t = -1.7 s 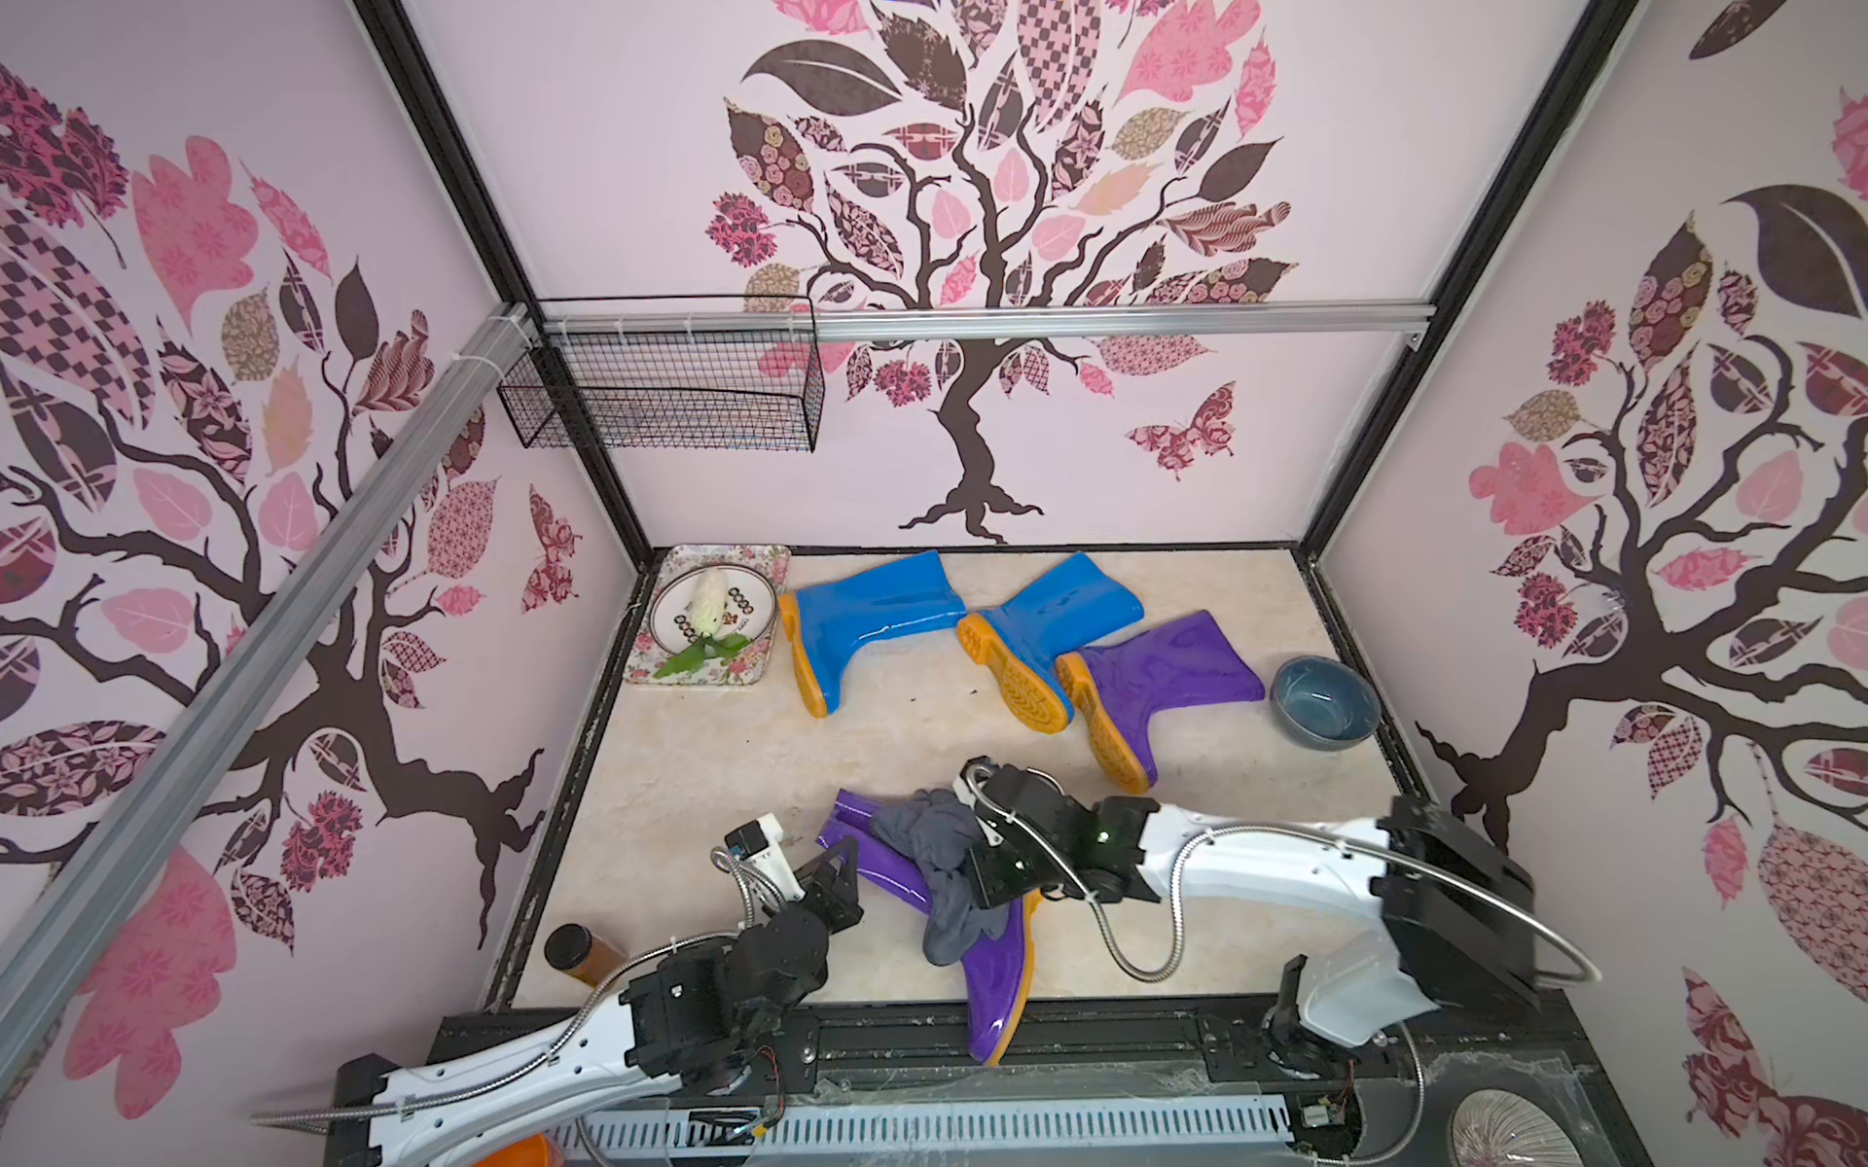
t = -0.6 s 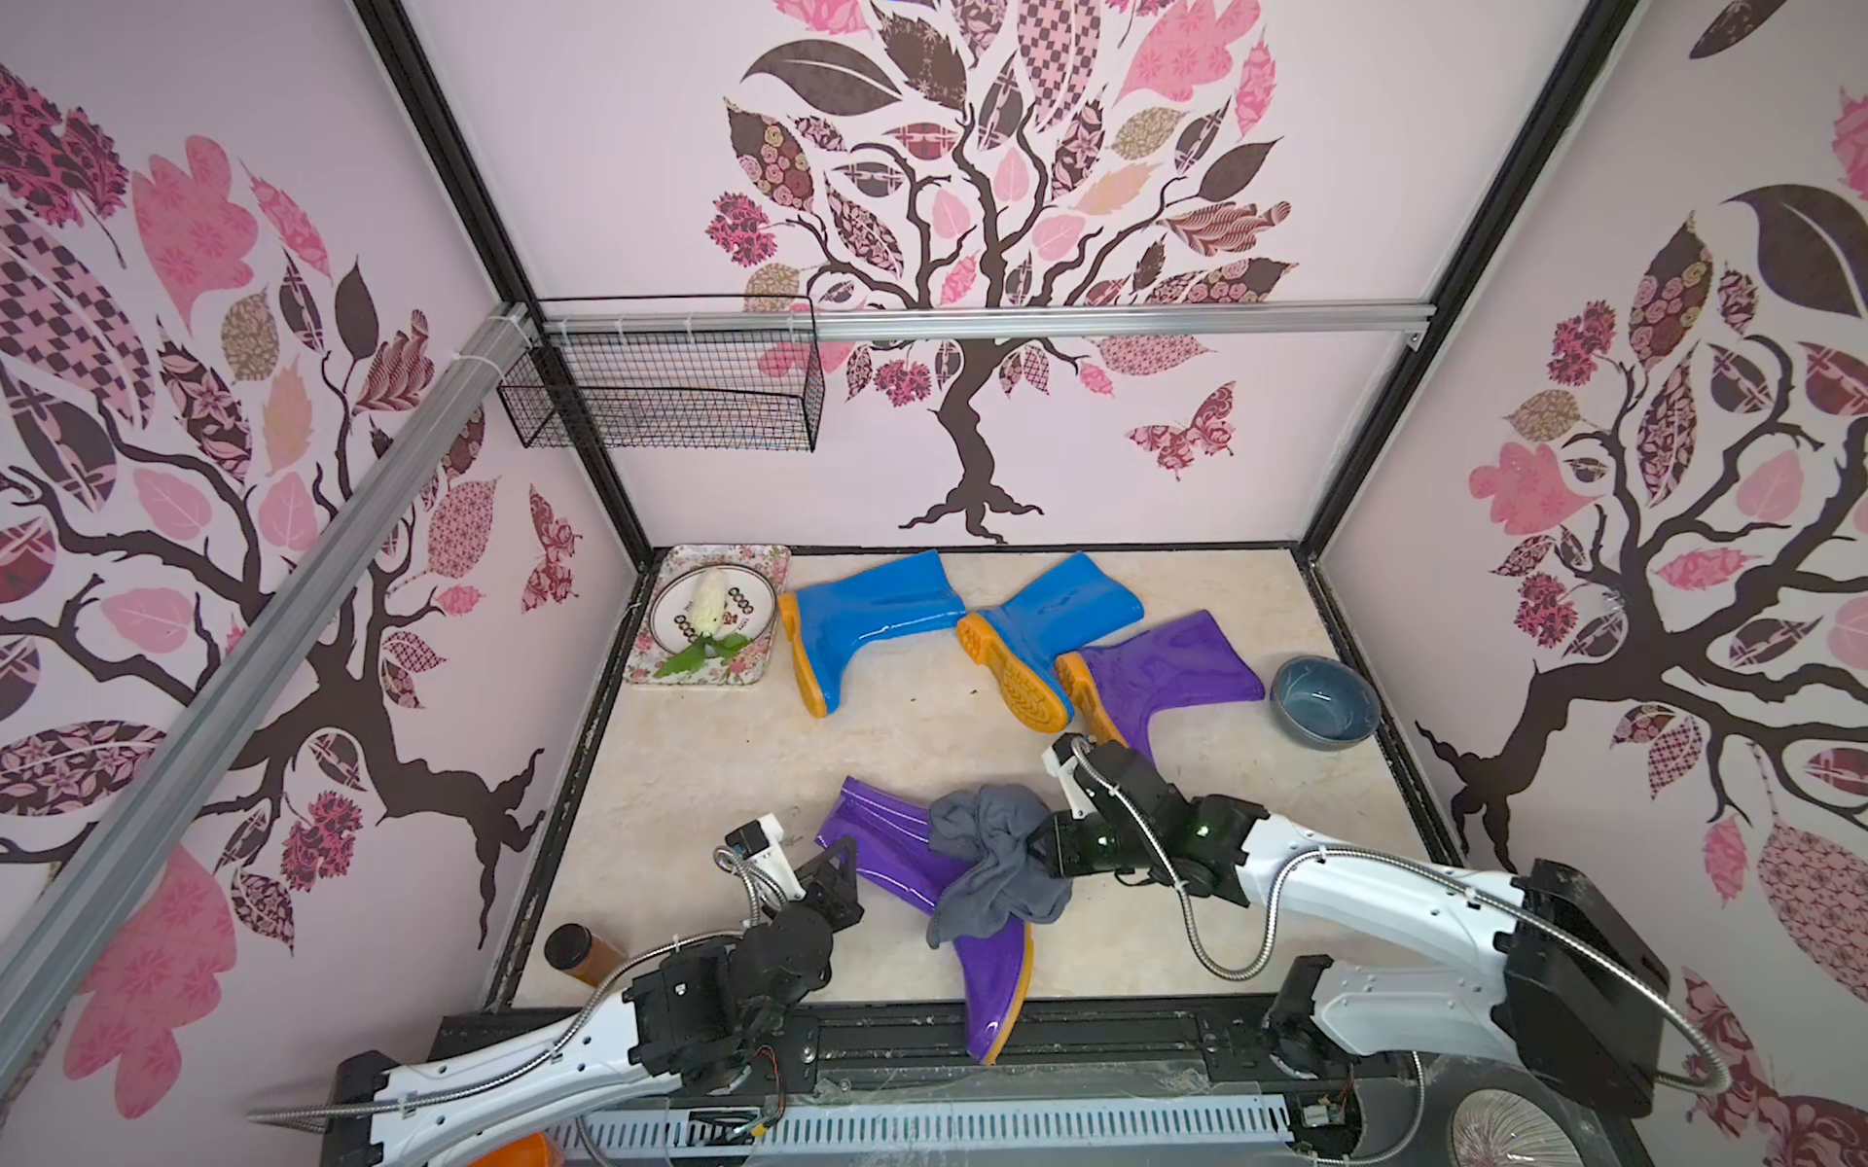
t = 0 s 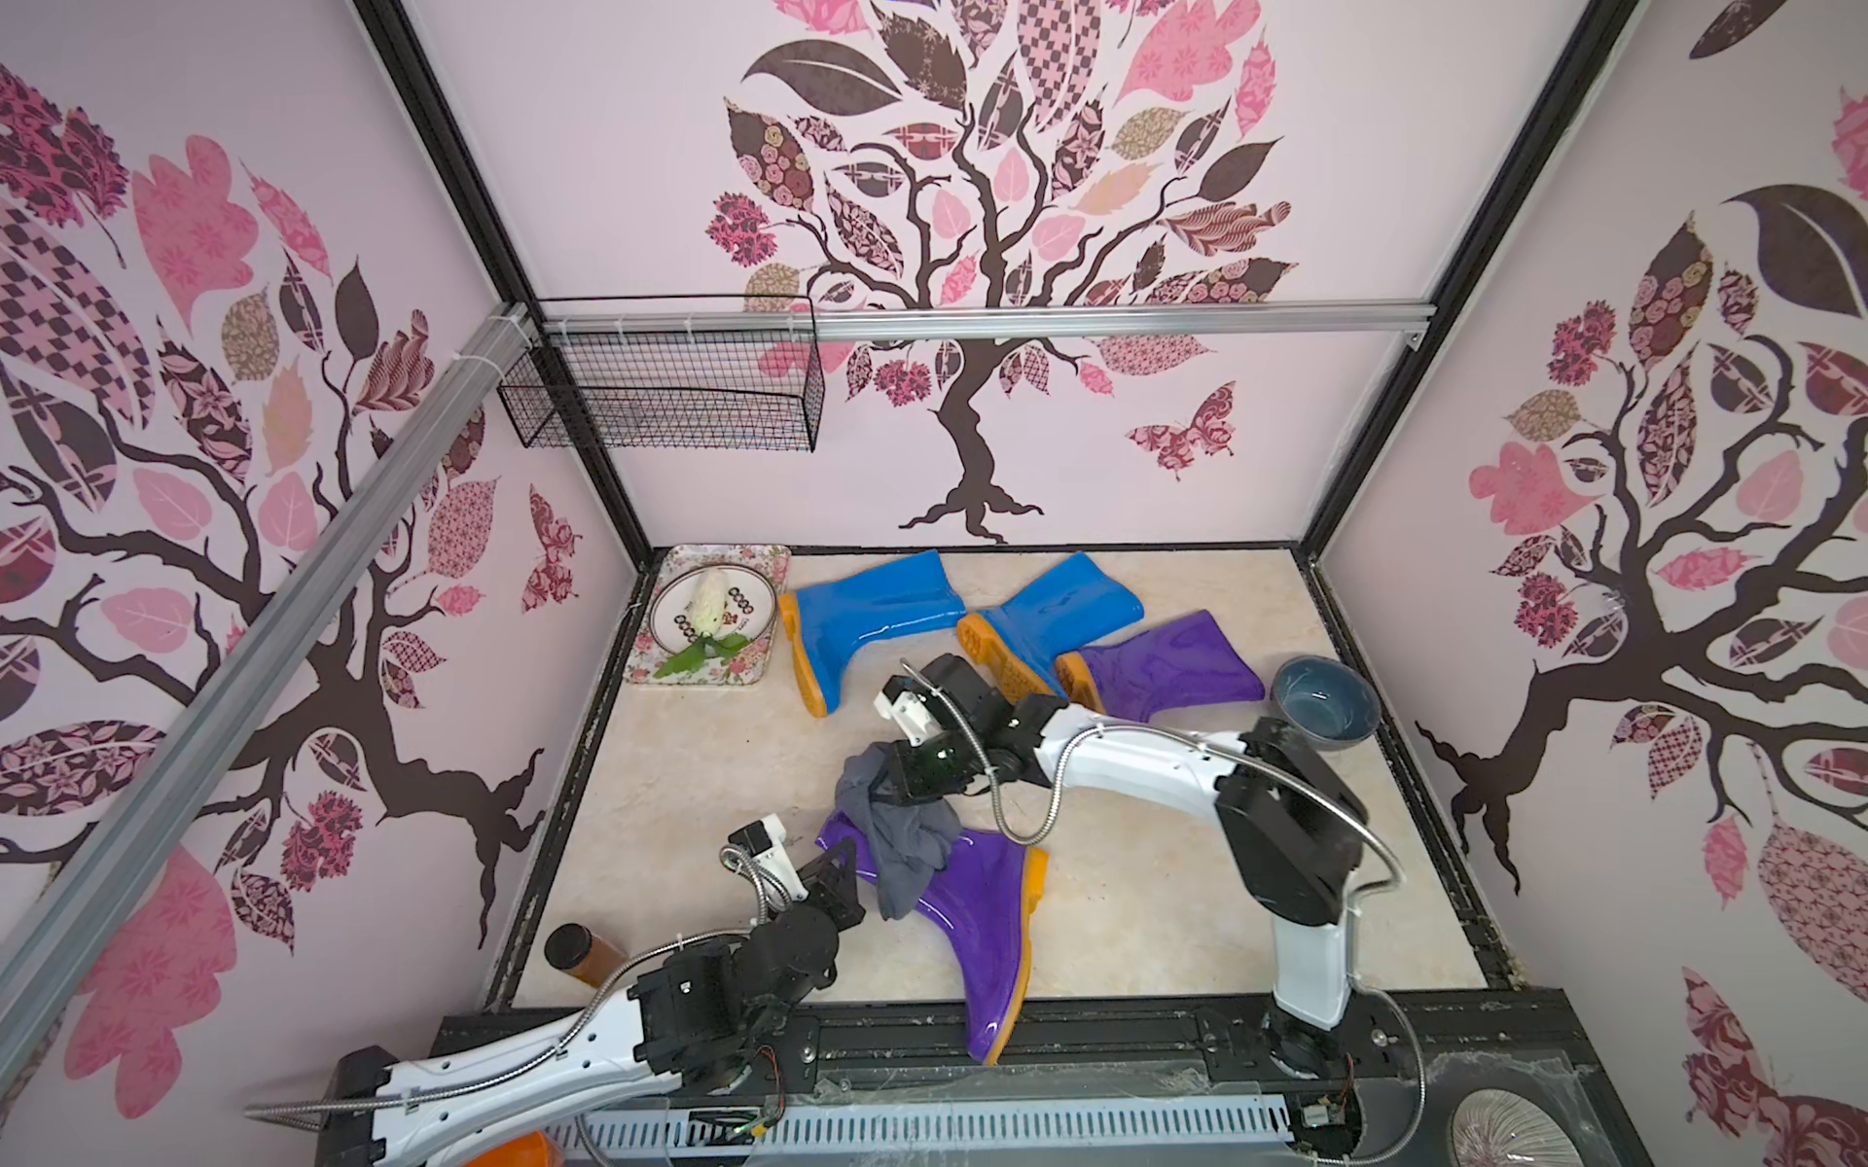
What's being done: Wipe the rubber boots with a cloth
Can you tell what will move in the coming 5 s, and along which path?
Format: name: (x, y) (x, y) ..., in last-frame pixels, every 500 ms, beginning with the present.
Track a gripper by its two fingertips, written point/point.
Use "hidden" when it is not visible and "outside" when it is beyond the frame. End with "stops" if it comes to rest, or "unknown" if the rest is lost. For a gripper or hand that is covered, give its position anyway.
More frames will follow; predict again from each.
grey cloth: (896, 823) (979, 828) (969, 917) (994, 892) (993, 876) (991, 849) (923, 816) (977, 839) (979, 923) (936, 924) (937, 904)
right gripper: (882, 776)/(890, 791) (1006, 796)/(1012, 813) (995, 898)/(1001, 916) (1020, 868)/(1025, 885) (1014, 845)/(1020, 863) (1009, 819)/(1015, 836) (923, 781)/(931, 798) (984, 813)/(990, 830) (995, 902)/(1001, 920) (932, 894)/(940, 911) (950, 872)/(957, 890)

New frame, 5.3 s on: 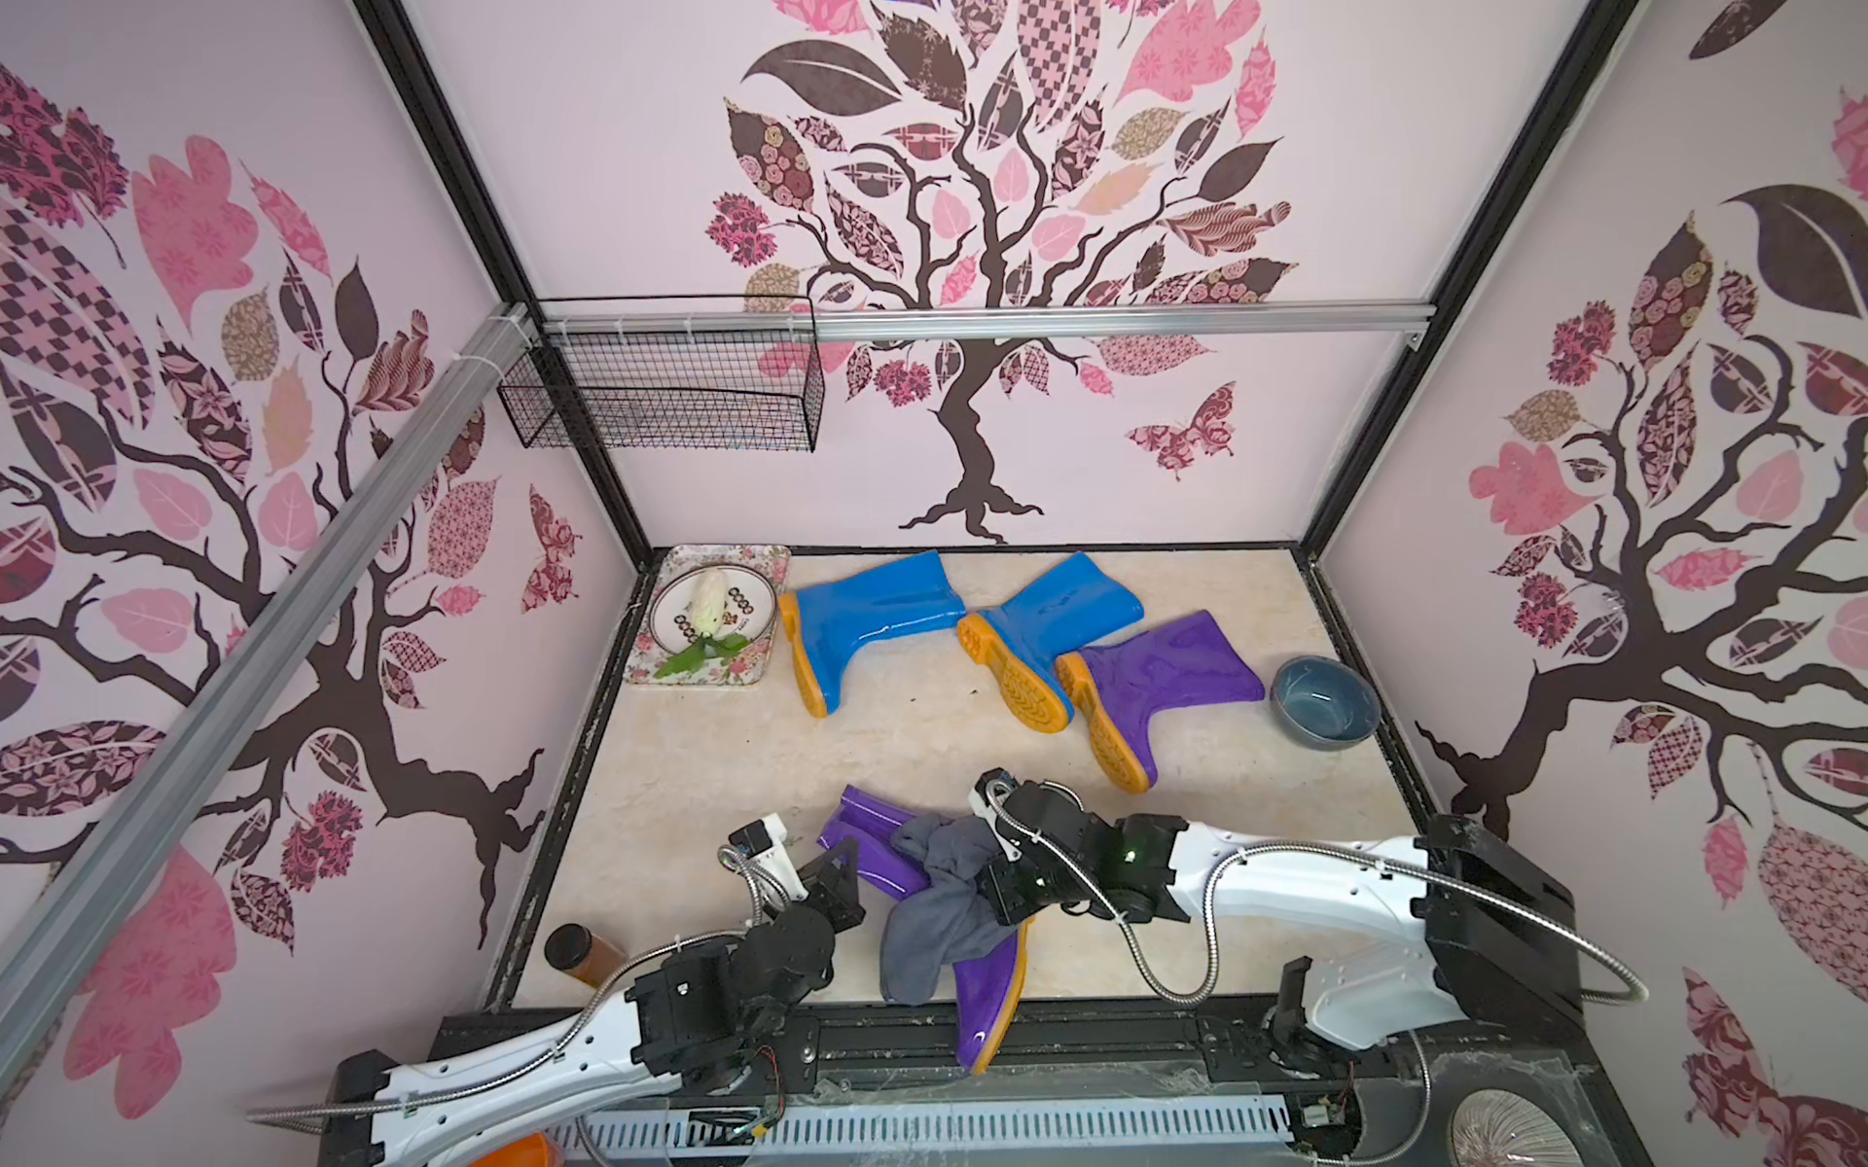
grey cloth: (946, 902) (912, 866) (1041, 851) (1202, 792) (1257, 800) (1208, 820) (1229, 808) stops
purple rubber boot: (949, 904) (957, 901) (954, 899) (953, 882) (930, 835) (867, 794) (887, 770) (877, 748) (887, 717) (895, 697) (884, 702)
left gripper: (835, 849)/(852, 846) (835, 849)/(852, 846) (833, 848)/(850, 845) (840, 827)/(858, 824) (863, 775)/(880, 772) (858, 735)/(876, 735) (864, 700)/(882, 700) (874, 675)/(891, 677) (877, 645)/(895, 646) (887, 639)/(912, 642) (870, 646)/(916, 649)
right gripper: (981, 872)/(986, 890) (902, 816)/(911, 833) (1066, 833)/(1072, 850) (1224, 793)/(1229, 810) (1284, 803)/(1287, 821) (1232, 805)/(1235, 823) (1261, 802)/(1261, 820) stops

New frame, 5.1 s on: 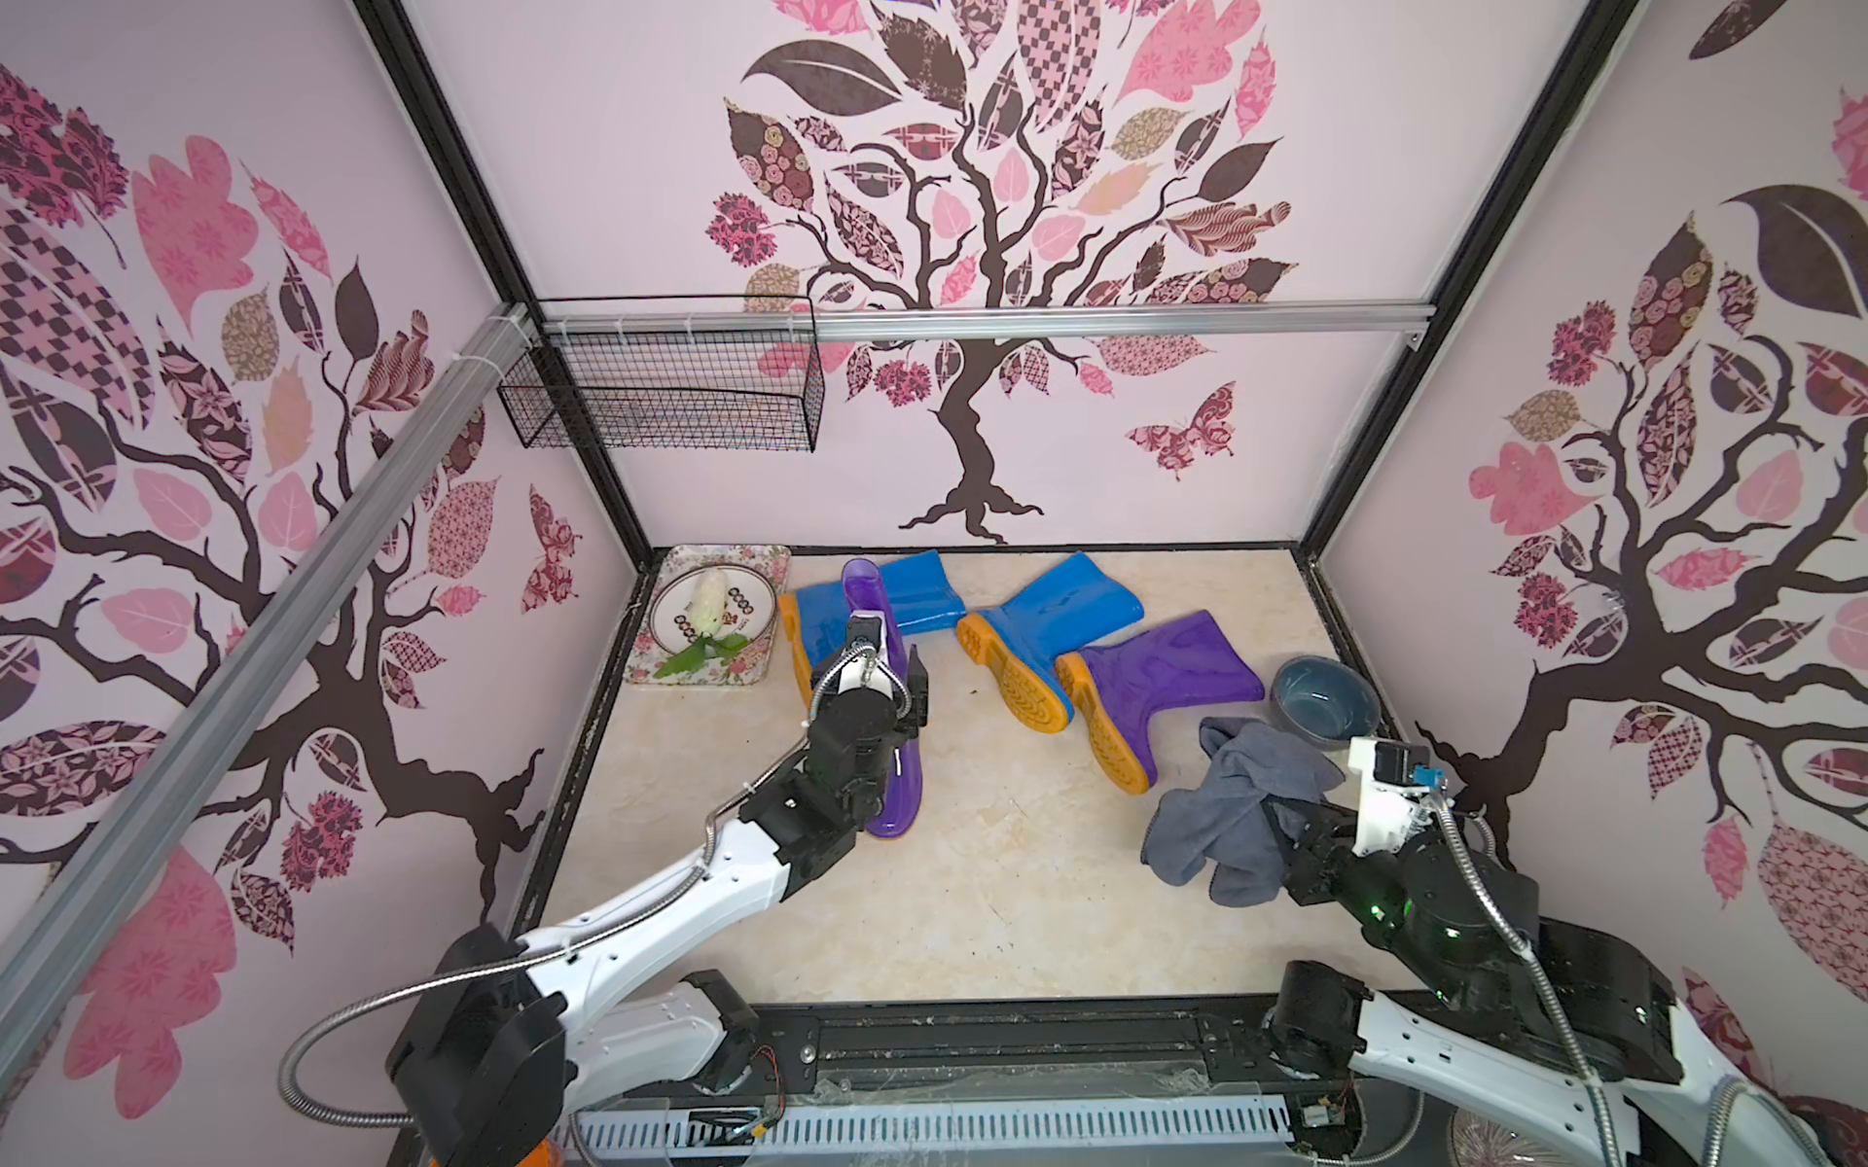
grey cloth: (1238, 808) (1288, 790) (1346, 767) (1391, 768) (1416, 768) (1420, 773) (1413, 781) (1407, 784) (1394, 778) (1269, 794) (1088, 856)
purple rubber boot: (1150, 686) (1150, 686) (1150, 686) (1150, 686) (1150, 686) (1160, 690) (1176, 697) (1172, 696) (1155, 697) (1097, 774) (1031, 873)
left gripper: (867, 648)/(916, 651) (928, 687)/(982, 700) (1024, 738)/(1068, 764) (1124, 726)/(1167, 753) (1158, 715)/(1203, 745) (1162, 707)/(1200, 732) (1158, 700)/(1181, 718) (1150, 687)/(1167, 702) (1129, 686)/(1146, 701) (1048, 804)/(1066, 817) (978, 933)/(995, 945)
right gripper: (1270, 802)/(1270, 820) (1322, 784)/(1322, 801) (1383, 756)/(1383, 773) (1434, 754)/(1434, 772) (1464, 756)/(1464, 773) (1468, 760)/(1468, 778) (1458, 767)/(1458, 785) (1451, 769)/(1451, 786) (1437, 764)/(1437, 781) (1299, 776)/(1302, 794) (1097, 826)/(1103, 844)

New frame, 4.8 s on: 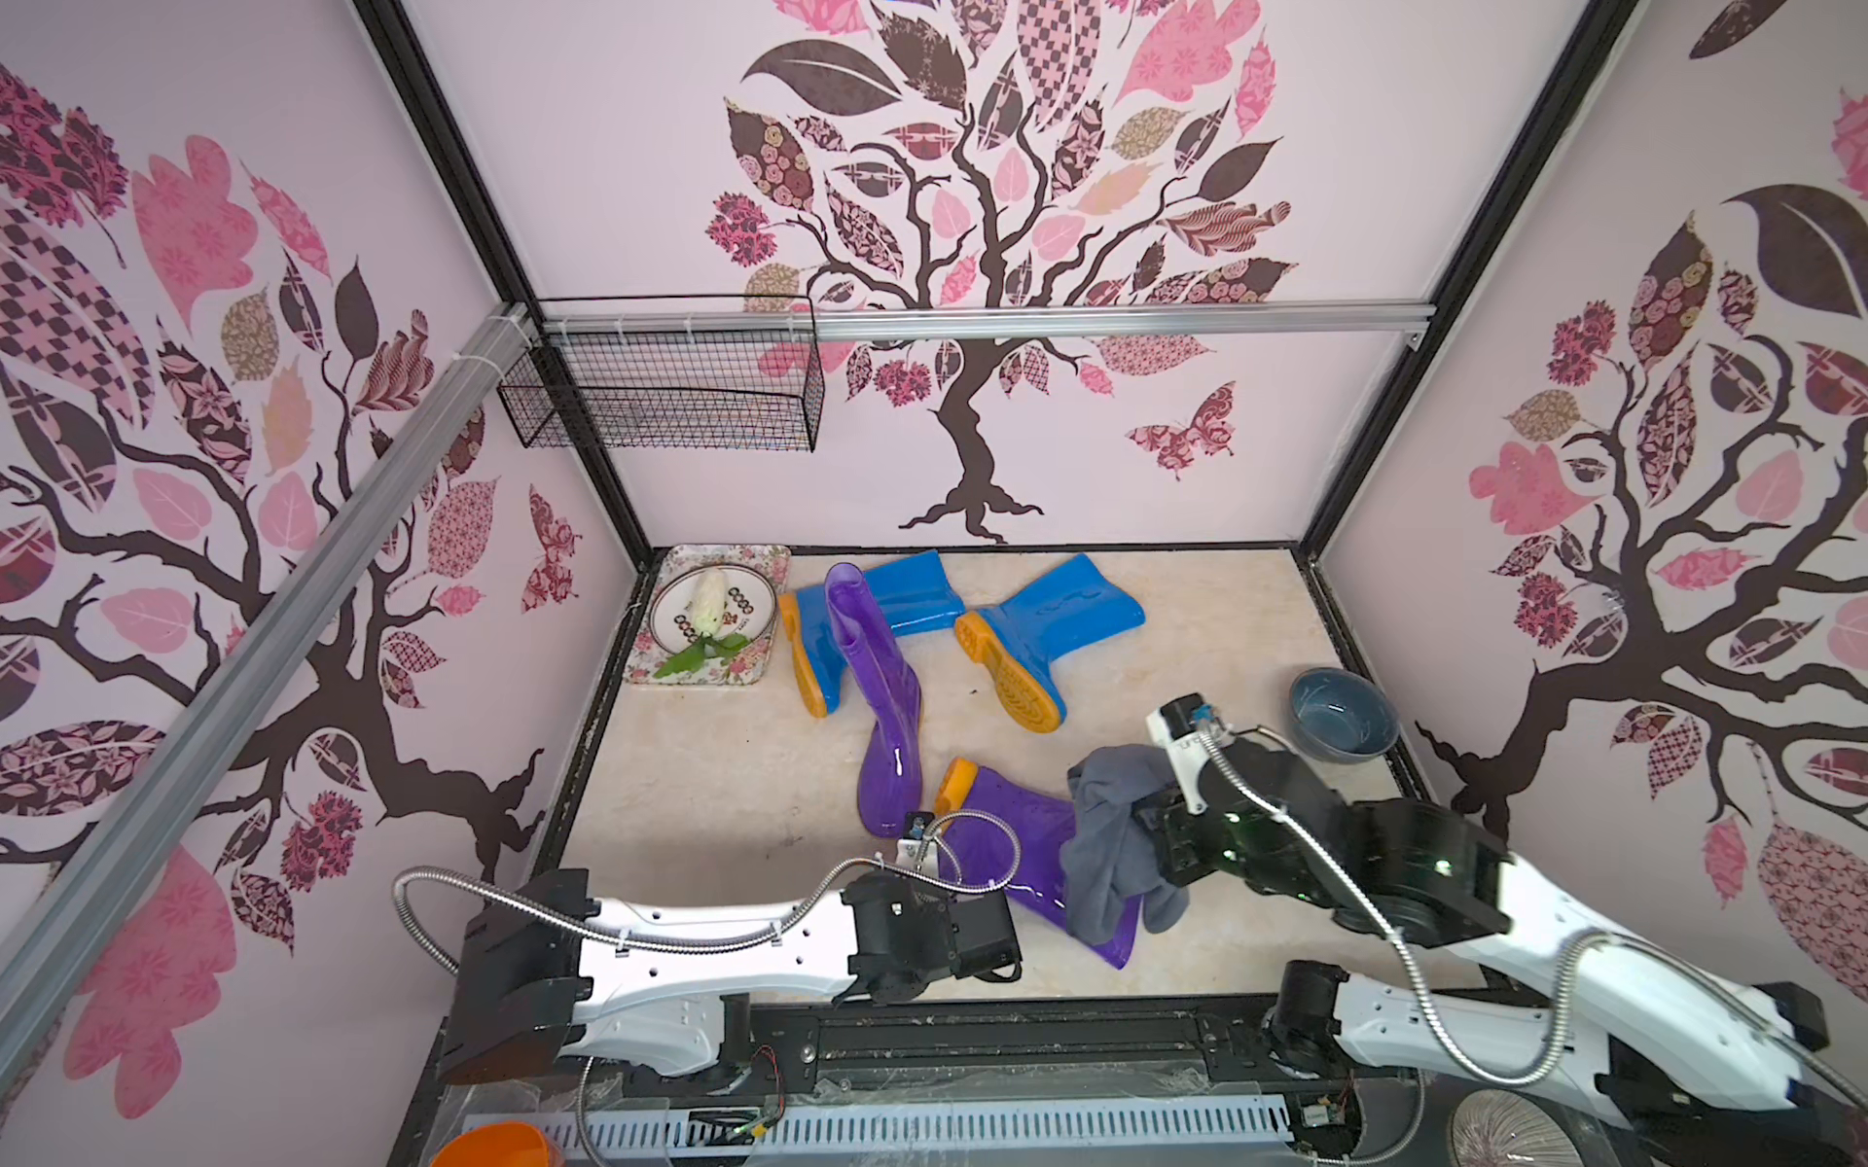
grey cloth: (1124, 837) (1033, 884) (1031, 859) (993, 909) (1010, 887) (1008, 895) (981, 932) (993, 902) (995, 904) (989, 925) (972, 977)
purple rubber boot: (1027, 864) (1036, 887) (1039, 887) (1036, 887) (1036, 887) (1036, 894) (1034, 906) (1030, 905) (1028, 909) (1027, 916) (1027, 931)
left gripper: (984, 925)/(1001, 937) (969, 945)/(986, 957) (958, 945)/(976, 957) (957, 945)/(974, 957) (949, 948)/(966, 960) (933, 954)/(951, 963) (918, 959)/(936, 968) (912, 963)/(929, 972) stops
right gripper: (1138, 811)/(1144, 829) (1036, 849)/(1042, 866) (1036, 811)/(1042, 828) (996, 876)/(1002, 894) (1013, 846)/(1019, 864) (1016, 856)/(1022, 873) (982, 914)/(988, 932) (1004, 858)/(1010, 876) (1004, 862)/(1010, 880) (992, 894)/(998, 912) (960, 972)/(969, 989)

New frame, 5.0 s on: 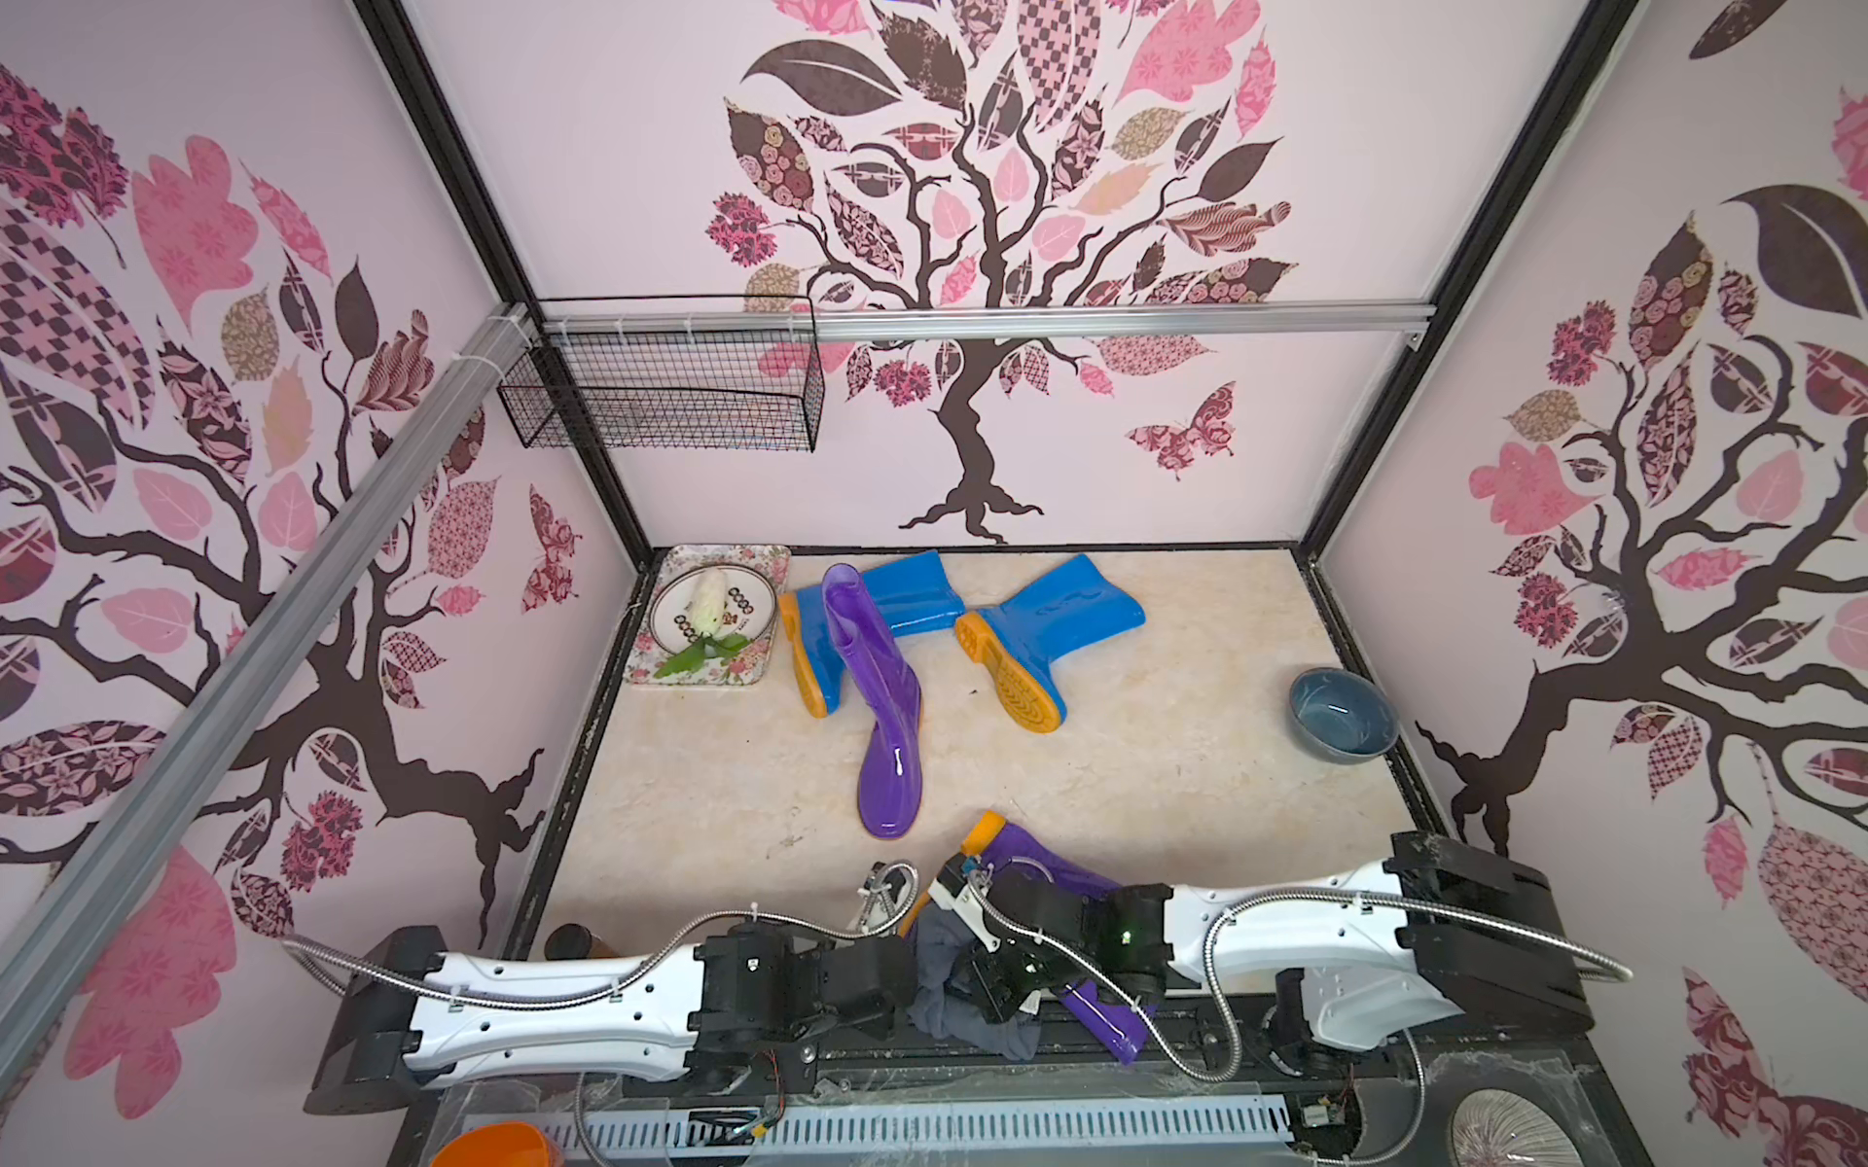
grey cloth: (972, 977) (982, 898) (991, 882) (967, 892) (995, 851) (991, 838) (1011, 850) (1034, 893) (1084, 924) (989, 882) (1068, 907)
purple rubber boot: (1027, 931) (1017, 892) (1035, 905) (1044, 919) (1047, 920) (1043, 906) (1043, 913) (1033, 908) (1016, 895) stops
right gripper: (960, 972)/(969, 989) (990, 866)/(996, 883) (994, 832)/(1000, 850) (972, 854)/(978, 871) (1003, 812)/(1009, 829) (999, 797)/(1005, 815) (1026, 817)/(1032, 834) (1077, 893)/(1079, 911) (1118, 924)/(1121, 942) (1003, 879)/(1006, 897) (1093, 911)/(1096, 928)

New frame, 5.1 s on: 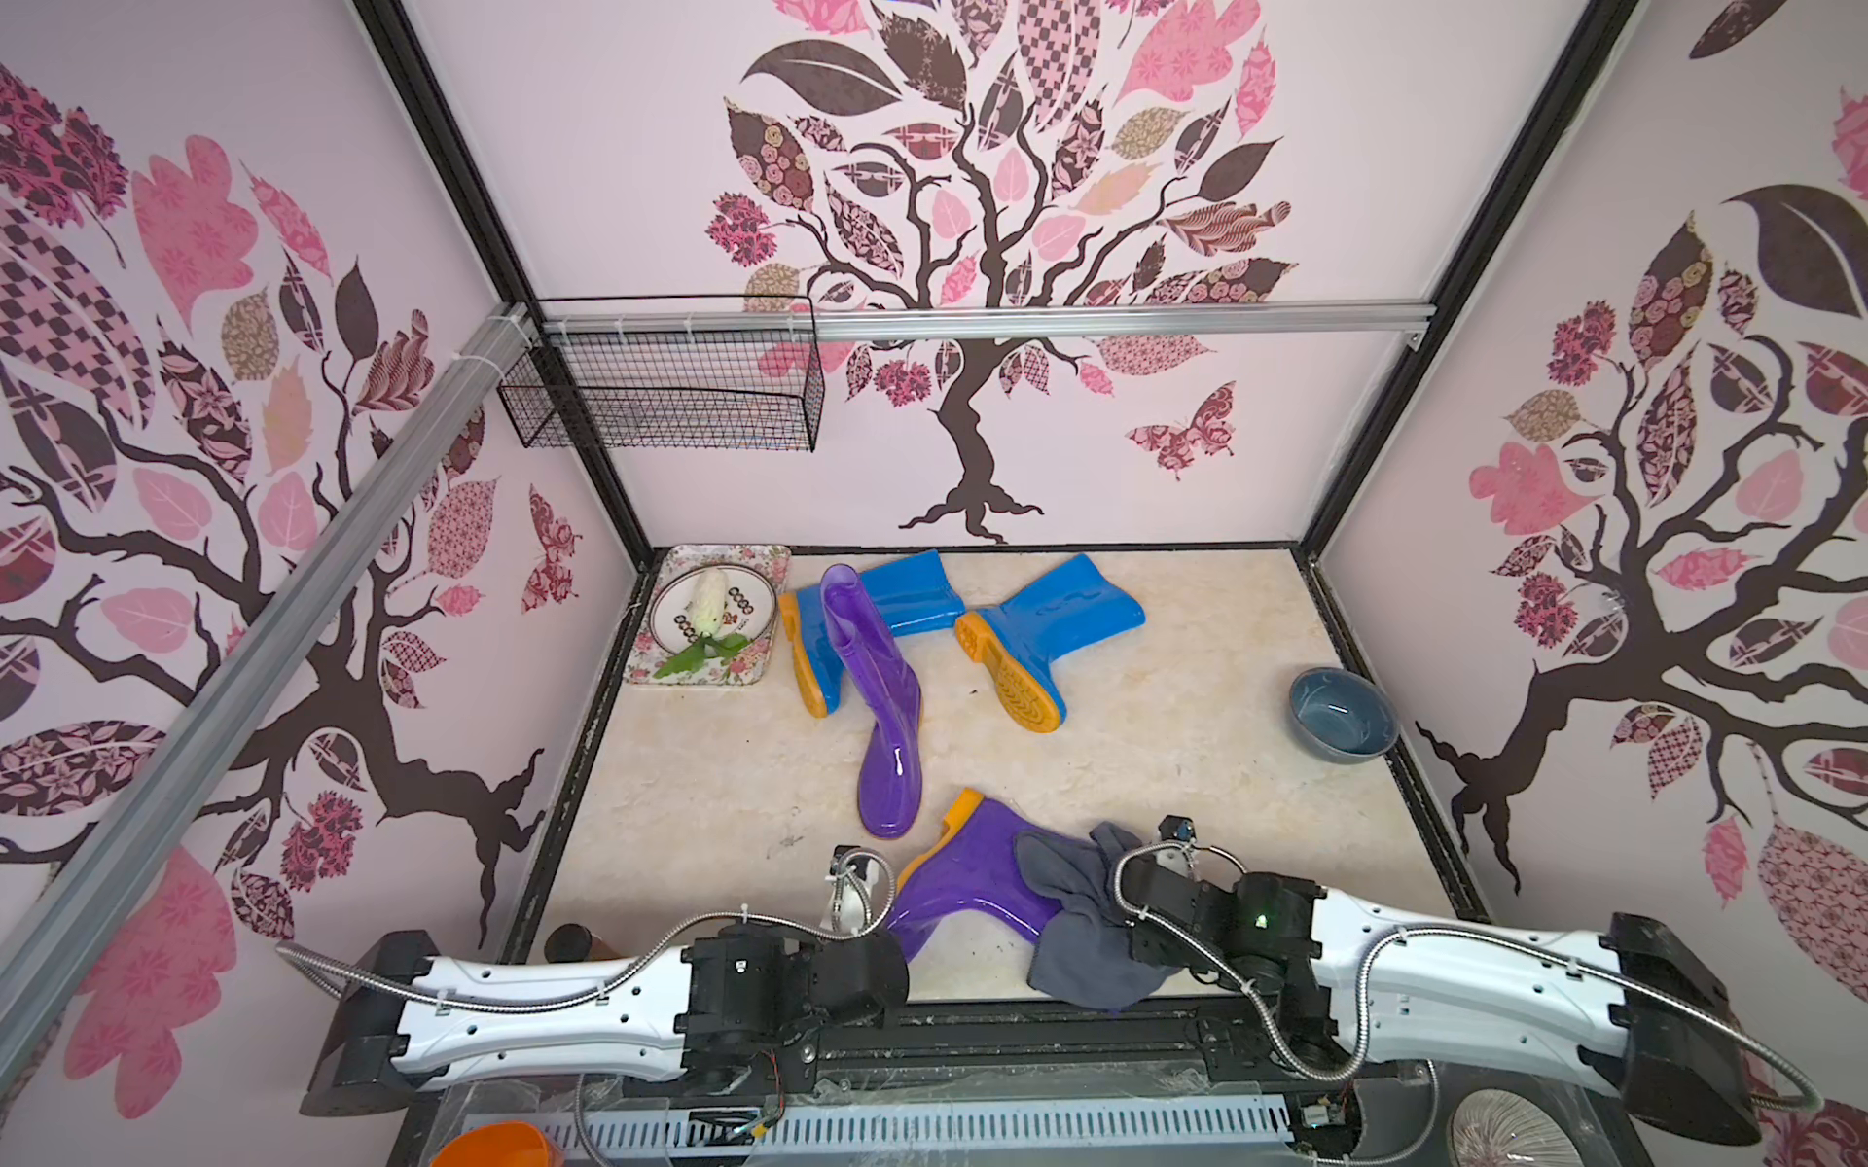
grey cloth: (1094, 916) (957, 919) (959, 940) (943, 942) (1017, 926) (1111, 878) (1152, 829) (1194, 814) (1177, 820) (1076, 865) (1021, 854)
purple rubber boot: (1010, 884) (1016, 890) (1021, 877) (1019, 866) (1019, 842) (1018, 814) (1016, 813) (1021, 809) (1036, 822) (1044, 862) (1050, 880)
left gripper: (884, 942)/(902, 951) (893, 945)/(911, 954) (884, 942)/(902, 951) (887, 934)/(908, 942) (866, 926)/(907, 941) (882, 925)/(926, 941) (929, 922)/(970, 939) (965, 910)/(989, 920) (970, 910)/(990, 918) (944, 917)/(964, 925) (922, 921)/(943, 930)
right gripper: (1124, 922)/(1127, 939) (960, 922)/(963, 939) (965, 943)/(968, 961) (952, 954)/(954, 972) (1050, 926)/(1053, 944) (1138, 873)/(1141, 890) (1171, 820)/(1174, 838) (1217, 808)/(1220, 825) (1202, 812)/(1205, 830) (1089, 827)/(1093, 845) (1023, 794)/(1029, 812)

